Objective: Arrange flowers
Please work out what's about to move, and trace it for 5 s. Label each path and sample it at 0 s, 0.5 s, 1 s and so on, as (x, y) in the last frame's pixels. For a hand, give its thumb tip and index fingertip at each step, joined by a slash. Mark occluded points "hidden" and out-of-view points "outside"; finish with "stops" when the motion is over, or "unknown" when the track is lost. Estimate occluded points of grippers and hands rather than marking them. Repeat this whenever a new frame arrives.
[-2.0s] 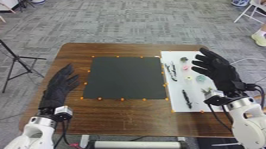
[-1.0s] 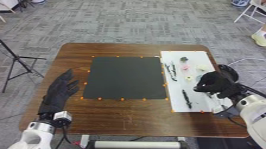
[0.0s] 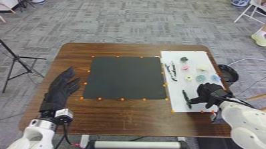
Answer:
right hand: (188, 102)/(198, 91) (187, 101)/(197, 91) (184, 100)/(193, 90) (183, 99)/(192, 89) (184, 103)/(192, 91) (182, 104)/(189, 93) (182, 104)/(182, 95) (181, 103)/(182, 97) (183, 97)/(186, 89) (183, 97)/(192, 87) (181, 100)/(188, 88)

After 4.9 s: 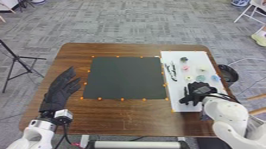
single dark green leafy sprig: (186, 96) hidden hidden (169, 80) (138, 77) (119, 83) (116, 84) (110, 82) (105, 84) (102, 88) (100, 89)
small yellow flower with dark centre: (189, 78) (183, 72) stops
teal flower: (201, 78) (192, 67) stops
light blue flower: (215, 78) (215, 67) (214, 71) (213, 74) stops
pale cream flower: (202, 68) (199, 63) (196, 63) stops
left hand: (80, 78)/(73, 67) (80, 78)/(73, 67) (80, 78)/(73, 67) (80, 76)/(73, 65) (87, 66)/(82, 54) (103, 49)/(100, 36) (113, 45)/(110, 31) (119, 43)/(116, 30) (121, 41)/(118, 28) (121, 40)/(118, 26) (122, 39)/(118, 25)
right hand: (180, 101)/(189, 89) (183, 94)/(184, 87) (182, 91)/(183, 85) (168, 85)/(169, 79) (136, 80)/(138, 74) (117, 86)/(119, 80) (113, 86)/(116, 80) (107, 84)/(111, 79) (103, 85)/(106, 79) (101, 89)/(103, 82) (99, 90)/(102, 82)

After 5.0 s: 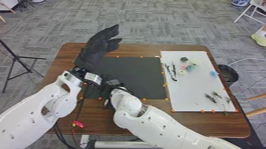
left hand: (122, 39)/(118, 25) (122, 39)/(118, 25) (122, 39)/(118, 25) (117, 38)/(112, 23) (105, 43)/(100, 29) (102, 60)/(96, 48) (100, 70)/(94, 60) (100, 71)/(95, 60) (100, 70)/(95, 59) (99, 70)/(94, 59) (98, 69)/(92, 58)
right hand: (99, 90)/(102, 82) (98, 90)/(101, 82) (97, 90)/(102, 81) (97, 88)/(102, 78) (106, 80)/(113, 69) (168, 71)/(177, 63) (212, 74)/(224, 67) (223, 91)/(237, 83) (224, 99)/(239, 92) (220, 100)/(236, 94) (221, 103)/(236, 96)

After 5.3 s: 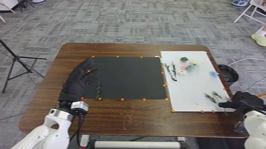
branched green sprig with buds: (219, 101) (222, 100) (185, 96) (147, 91) (119, 88) stops
left hand: (97, 69)/(91, 58) (97, 68)/(91, 58) (101, 63)/(96, 52) (106, 58)/(101, 46) (112, 51)/(109, 37) (118, 41)/(114, 26) (120, 40)/(116, 26) (100, 55)/(94, 42) (80, 71)/(72, 60) (81, 74)/(73, 63) (83, 72)/(76, 60)
right hand: (219, 105)/(232, 98) (227, 103)/(230, 99) (189, 98)/(192, 93) (150, 93)/(153, 88) (122, 89)/(125, 83) (121, 86)/(124, 80) (117, 81)/(126, 75) (124, 76)/(134, 78) (137, 74)/(146, 77) (158, 73)/(164, 61) (165, 65)/(175, 56)

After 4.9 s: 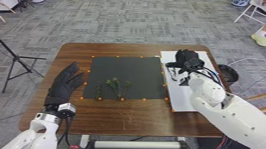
forked dark green sprig: (172, 71) (172, 71) (172, 71) (172, 71) (171, 71) (168, 73) (163, 77) (157, 81) (152, 86) (143, 87) (144, 87)
left hand: (83, 73)/(76, 62) (83, 65)/(76, 54) (83, 61)/(76, 50) (83, 61)/(77, 49) stops
right hand: (166, 65)/(176, 56) (163, 67)/(171, 57) (164, 68)/(172, 58) (165, 71)/(172, 61) (164, 75)/(169, 65) (163, 79)/(166, 70) (159, 82)/(162, 75) (154, 85)/(156, 78) (149, 89)/(151, 82) (140, 90)/(143, 83) (140, 90)/(143, 83)

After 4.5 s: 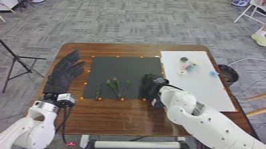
right hand: (140, 90)/(143, 83) (140, 90)/(143, 83) (140, 91)/(143, 83) (140, 90)/(143, 83) (140, 86)/(148, 78) (154, 76)/(161, 67) (175, 72)/(173, 63) (180, 79)/(177, 71) (181, 77)/(179, 69) (179, 74)/(178, 66) (179, 73)/(178, 65)

